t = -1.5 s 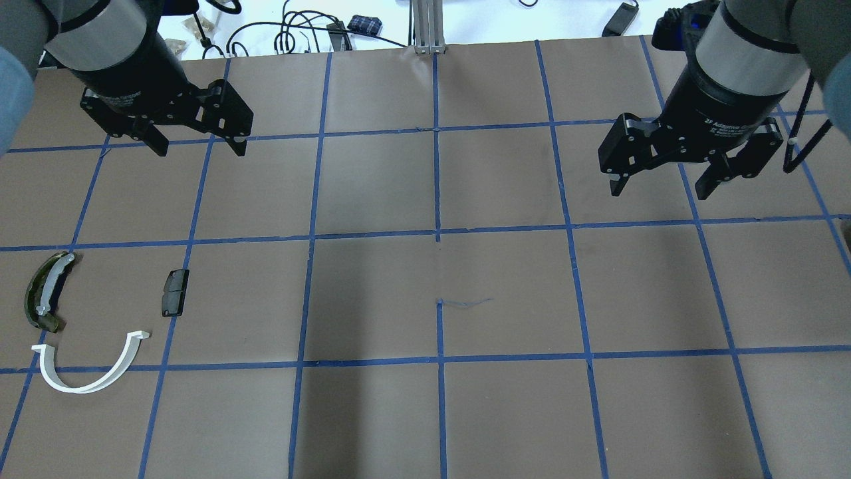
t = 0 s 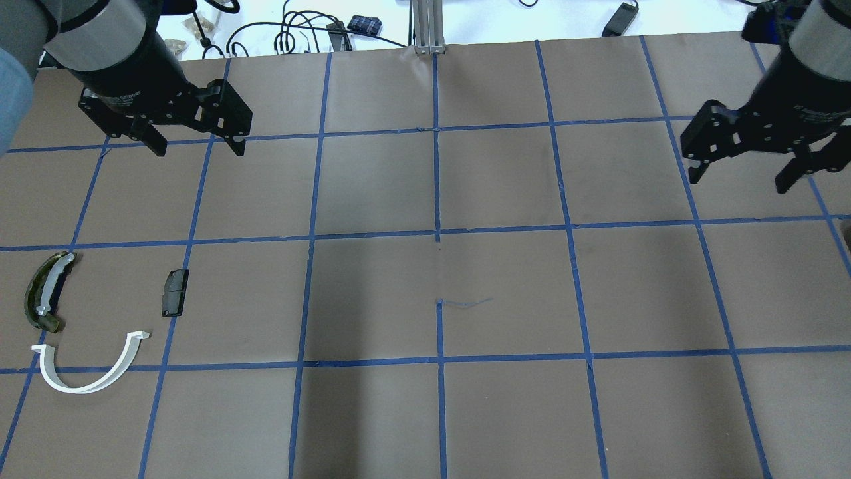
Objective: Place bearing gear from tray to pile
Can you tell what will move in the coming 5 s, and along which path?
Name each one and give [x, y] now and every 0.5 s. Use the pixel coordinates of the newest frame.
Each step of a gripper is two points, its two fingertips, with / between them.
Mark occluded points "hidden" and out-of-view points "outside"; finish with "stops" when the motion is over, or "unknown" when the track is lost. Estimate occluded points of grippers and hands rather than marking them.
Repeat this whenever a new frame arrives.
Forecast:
robot's right gripper: [696, 179]/[777, 186] [828, 183]/outside outside outside outside outside outside outside outside outside [804, 191]/[810, 189]

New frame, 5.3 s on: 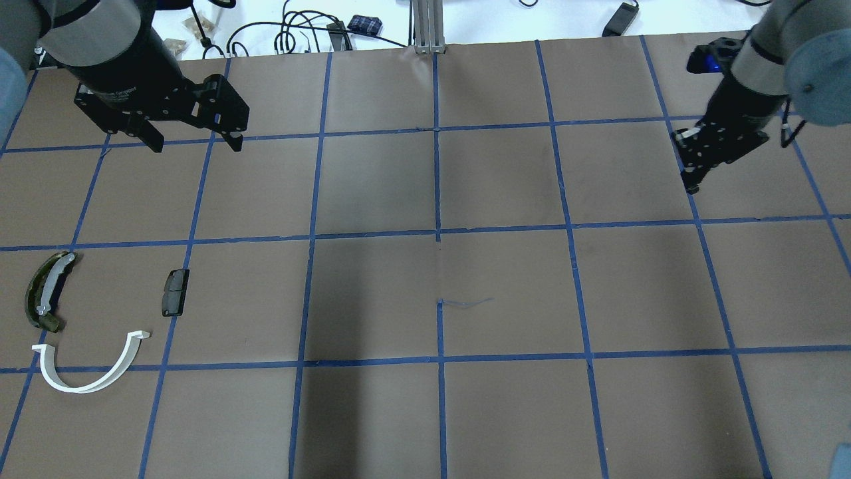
small black bearing gear: [691, 189] [557, 213] [457, 246] [429, 266] [432, 271] [436, 276] stops
robot's left gripper: [165, 146]/[237, 145] [165, 146]/[237, 145] [166, 147]/[238, 145] [166, 147]/[238, 145] [166, 146]/[238, 145] [176, 143]/[247, 139] [274, 153]/[337, 143] [378, 197]/[432, 189] [410, 241]/[459, 235] [411, 267]/[457, 257] [415, 273]/[456, 264]
robot's right gripper: [686, 181]/[692, 180] [548, 204]/[555, 204] [453, 242]/[459, 242] [422, 268]/[428, 269] [420, 268]/[444, 272] [496, 191]/[547, 201] [676, 172]/[733, 170] [841, 201]/outside outside outside outside

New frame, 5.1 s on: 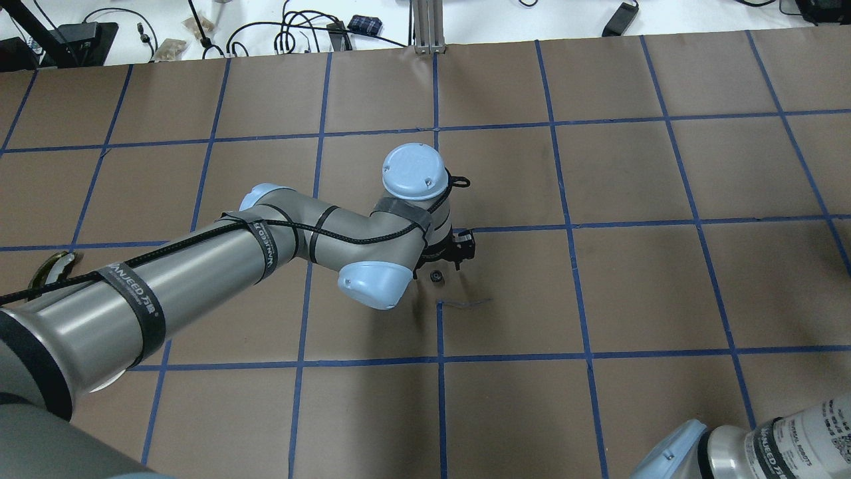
small black bearing gear: [436, 277] [435, 275] [427, 264] [309, 235] [202, 238] [137, 257] [128, 270] [129, 277] stops
small black bearing gear: hidden hidden hidden hidden [725, 184] [645, 187] [505, 213] [440, 251] [429, 267] stops
robot's left gripper: [416, 273]/[456, 264] [429, 275]/[442, 272] [421, 261]/[433, 259] [315, 227]/[328, 226] [189, 234]/[201, 235] [126, 255]/[137, 256] [123, 266]/[134, 267] [104, 261]/[133, 263] [92, 230]/[138, 230] [155, 200]/[202, 200] [273, 199]/[321, 196]
robot's right gripper: outside outside outside outside [803, 197]/[818, 198] [635, 181]/[649, 185] [499, 214]/[512, 219] [432, 258]/[443, 262] [430, 253]/[454, 262] [506, 185]/[558, 201] [617, 170]/[684, 177]

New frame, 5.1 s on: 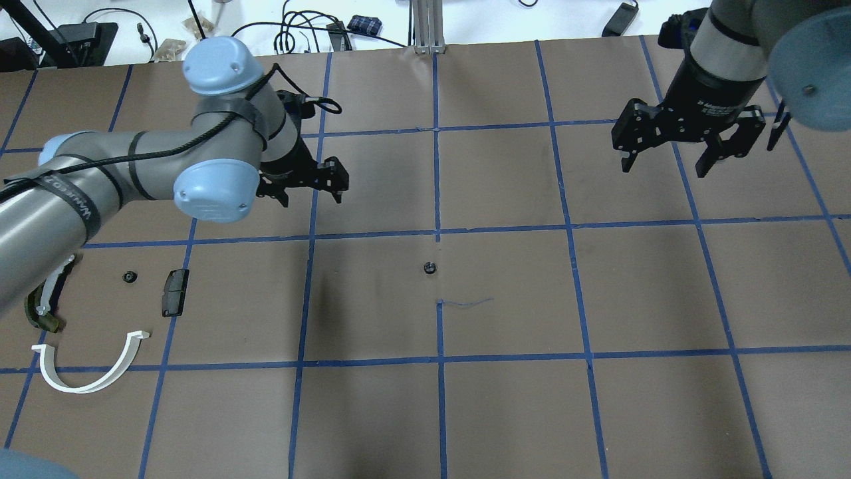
small black bearing gear: [429, 267] [429, 267] [429, 267] [429, 267] [429, 267] [424, 261] [343, 238] [214, 232] [141, 247] [126, 257] [133, 264]
robot's left gripper: [288, 202]/[337, 198] [386, 231]/[434, 223] [416, 259]/[462, 248] [415, 267]/[454, 257] [419, 267]/[444, 260] [424, 264]/[436, 261] [357, 237]/[369, 234] [209, 227]/[222, 227] [122, 250]/[134, 250] [129, 256]/[140, 256] [140, 266]/[151, 266]
robot's right gripper: [627, 168]/[695, 173] [642, 143]/[721, 145] [597, 159]/[674, 155] [606, 174]/[682, 171] [611, 177]/[687, 175] [611, 174]/[687, 172] stops

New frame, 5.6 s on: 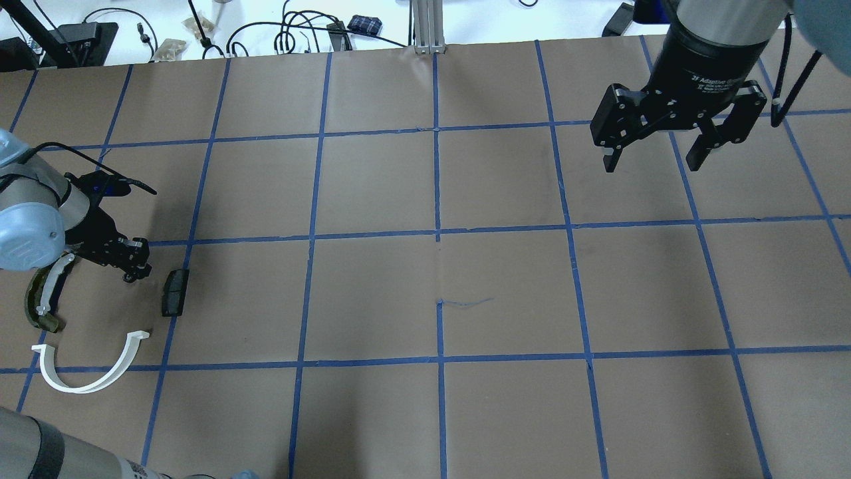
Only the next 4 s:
robot's left gripper: [138, 271]/[148, 271] [133, 273]/[145, 273] [107, 254]/[151, 255] [154, 194]/[206, 194] [190, 134]/[256, 135] [186, 134]/[256, 137] [172, 135]/[243, 132] stops

